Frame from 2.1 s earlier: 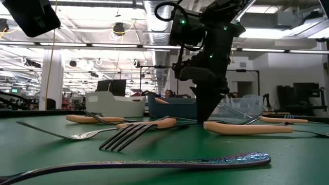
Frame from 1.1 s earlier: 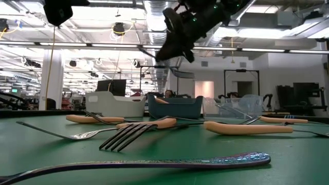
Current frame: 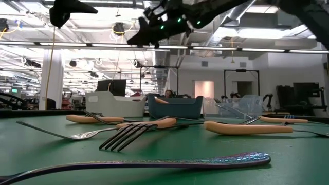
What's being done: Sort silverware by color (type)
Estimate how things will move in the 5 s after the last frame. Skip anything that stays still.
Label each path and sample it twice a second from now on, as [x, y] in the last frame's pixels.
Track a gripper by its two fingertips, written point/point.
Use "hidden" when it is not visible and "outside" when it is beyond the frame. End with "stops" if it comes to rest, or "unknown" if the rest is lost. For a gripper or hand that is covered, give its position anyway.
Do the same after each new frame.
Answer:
silver metal fork: [130, 45] [116, 61] [116, 71] [117, 65] [116, 69] [115, 72] [111, 71] hidden hidden hidden hidden
robot's left gripper: [97, 12]/outside [96, 15]/[99, 3] [95, 18]/[97, 7] [91, 25]/[94, 15] [90, 27]/[93, 17] [90, 28]/[93, 18] [88, 29]/[92, 19] [87, 31]/[90, 22] stops
robot's right gripper: [127, 41]/[127, 41] [110, 58]/[110, 58] [116, 72]/[116, 72] [121, 54]/[122, 54] [134, 67]/[134, 67] [119, 60]/[119, 60] [113, 78]/[113, 78] [115, 80]/[115, 80] [116, 81]/[116, 81] stops

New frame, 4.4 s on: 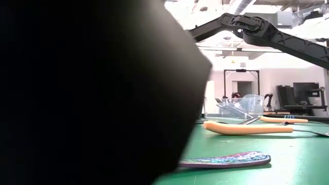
orange-handled fork: [294, 121] [294, 121] [294, 121] [294, 121] [294, 121] [294, 121] [294, 121] [294, 121] [294, 121] [289, 121] [262, 121]
iridescent blue fork: [288, 120] [288, 120] [288, 120] [288, 120] [288, 120] [288, 120] [288, 120] [288, 120] [288, 120] [281, 121] [258, 121]
robot's left gripper: [86, 32]/[90, 23] [86, 32]/[89, 23] [85, 33]/[89, 24] [85, 33]/[89, 24] [87, 36]/[92, 27] [87, 37]/[91, 28] [88, 36]/[91, 26] [89, 38]/[93, 29] stops
robot's right gripper: [116, 81]/[116, 81] [117, 82]/[118, 81] [118, 70]/[121, 69] [150, 29]/[153, 30] [203, 40]/[204, 43] [243, 59]/[246, 62] [292, 90]/[298, 90] [299, 95]/[309, 94] [306, 101]/[317, 97] [302, 125]/[311, 120] [235, 108]/[243, 108]

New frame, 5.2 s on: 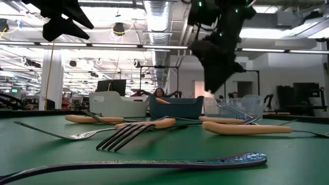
orange-handled fork: [247, 121] [248, 121] [252, 121] [252, 121] [251, 121] [250, 121] [220, 105] [184, 79] [165, 59] [170, 61] [176, 71]
iridescent blue fork: [246, 121] [247, 121] [250, 121] [250, 121] [249, 121] [248, 121] [239, 120] [233, 120] stops
robot's right gripper: [207, 92]/[213, 94] [212, 111]/[216, 112] [217, 102]/[221, 102] [233, 118]/[237, 119] [233, 127]/[236, 126] [235, 127]/[236, 126] [212, 111]/[213, 111] [170, 74]/[171, 75] [154, 49]/[155, 50] [163, 51]/[163, 52] [172, 68]/[172, 68]

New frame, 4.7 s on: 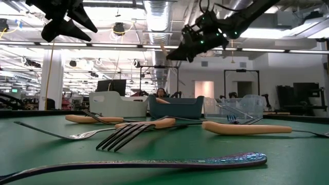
orange-handled fork: [171, 63] [179, 76] [174, 86] [176, 91] hidden hidden hidden hidden hidden hidden hidden
robot's right gripper: [166, 58]/[166, 58] [175, 71]/[175, 72] [171, 85]/[172, 86] [175, 94]/[176, 95] [176, 95]/[177, 96] [172, 89]/[175, 91] [179, 68]/[182, 70] [194, 46]/[196, 54] [203, 20]/[197, 32] [217, 75]/[208, 80] [218, 90]/[212, 93]

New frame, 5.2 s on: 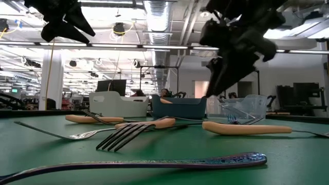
dark metal fork: [220, 123] [220, 123] [220, 123] [220, 123] [221, 123] [217, 101] [194, 56] [207, 45] [219, 46] [226, 63] [226, 79]
iridescent blue fork: [233, 120] [233, 120] [233, 120] [233, 120] [234, 120] [245, 122] stops
robot's right gripper: [214, 96]/[207, 98] [211, 109]/[204, 109] [215, 135]/[208, 132] [218, 135]/[216, 134] [215, 130]/[215, 130] [208, 100]/[208, 100] [189, 56]/[189, 56] [200, 37]/[200, 37] [217, 50]/[217, 50] [223, 62]/[224, 62] [222, 79]/[223, 79]

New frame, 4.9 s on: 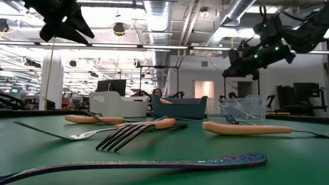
dark metal fork: [225, 77] [229, 88] [234, 100] [239, 108] [240, 110] [241, 110] [240, 110] [240, 110] [240, 110] [237, 111] [233, 112]
robot's right gripper: [222, 76]/[222, 76] [228, 88]/[228, 88] [230, 99]/[230, 99] [231, 106]/[231, 106] [230, 106]/[231, 107] [223, 100]/[228, 103] [215, 100]/[220, 103] [217, 100]/[218, 100] [215, 108]/[215, 108] [203, 102]/[204, 102] [210, 84]/[211, 84]

